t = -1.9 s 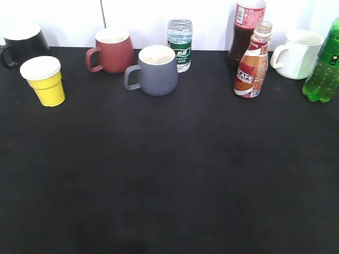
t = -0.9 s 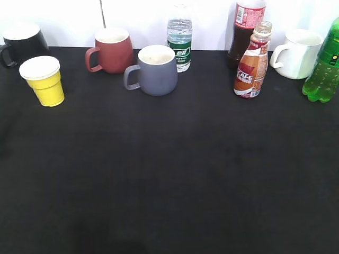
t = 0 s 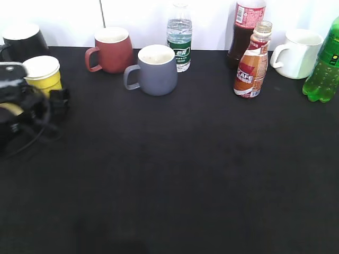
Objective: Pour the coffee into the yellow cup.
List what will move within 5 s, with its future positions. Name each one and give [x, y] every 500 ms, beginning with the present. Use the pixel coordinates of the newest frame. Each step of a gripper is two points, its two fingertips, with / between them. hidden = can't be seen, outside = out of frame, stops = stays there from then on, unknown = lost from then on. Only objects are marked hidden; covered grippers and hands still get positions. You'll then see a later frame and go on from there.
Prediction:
yellow paper cup: [45, 81] [70, 62] [134, 85] [135, 82] [136, 82] [136, 83] [137, 84] [169, 86] [216, 97] [235, 107] [236, 107]
Nescafe coffee bottle: [253, 62] [253, 62] [253, 62] [253, 62] [253, 61] [254, 60] [254, 58] [277, 45] [299, 34] [294, 40] [292, 44]
robot's left gripper: [37, 94]/[67, 93] [71, 76]/[90, 79] [143, 97]/[156, 109] [148, 93]/[160, 105] [148, 93]/[160, 105] [148, 94]/[160, 105] [150, 96]/[161, 109] [163, 103]/[172, 119] [236, 118]/[249, 139] [237, 119]/[250, 141] [239, 119]/[252, 141]
robot's right gripper: outside outside outside outside outside [236, 92]/[265, 91] [238, 72]/[261, 72] [256, 52]/[283, 44] [282, 50]/[310, 17] [287, 51]/[305, 13] [289, 51]/[303, 13]

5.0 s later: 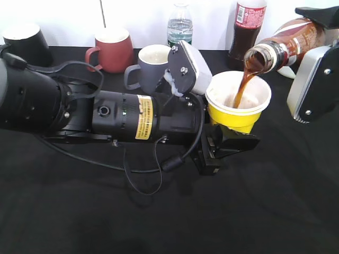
yellow paper cup: [236, 107] [238, 115] [238, 116] [201, 88] [164, 60] [124, 56] [81, 69] [64, 75] stops
Nescafe coffee bottle: [291, 44] [294, 42] [293, 43] [301, 36] [309, 28] [311, 26] [309, 28] [296, 35] [277, 47] [257, 58] [248, 63]
robot's left gripper: [239, 119]/[252, 141] [240, 126]/[252, 150] [240, 128]/[251, 152] [240, 128]/[251, 153] [213, 98]/[226, 115] [78, 43]/[92, 50] [72, 81]/[86, 85] [68, 80]/[88, 87] [47, 84]/[69, 92] [37, 59]/[61, 68] [38, 63]/[61, 69]
robot's right gripper: [290, 51]/[303, 13] [294, 48]/[307, 10] [295, 47]/[307, 9] [296, 47]/[306, 9] [284, 42]/[317, 17] [284, 36]/[318, 23] [279, 43]/[312, 30] [279, 41]/[312, 29] [250, 66]/[277, 60] [231, 77]/[253, 74] [242, 91]/[269, 88]

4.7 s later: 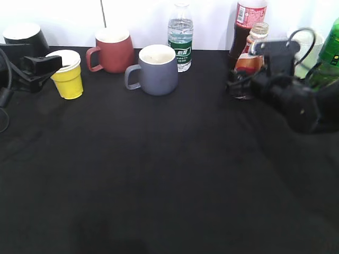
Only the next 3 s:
robot's left gripper: [34, 51]/[58, 61] [38, 89]/[64, 94] outside/[4, 85] outside stops
robot's right gripper: [234, 76]/[259, 74] [251, 96]/[279, 92] [305, 72]/outside outside stops

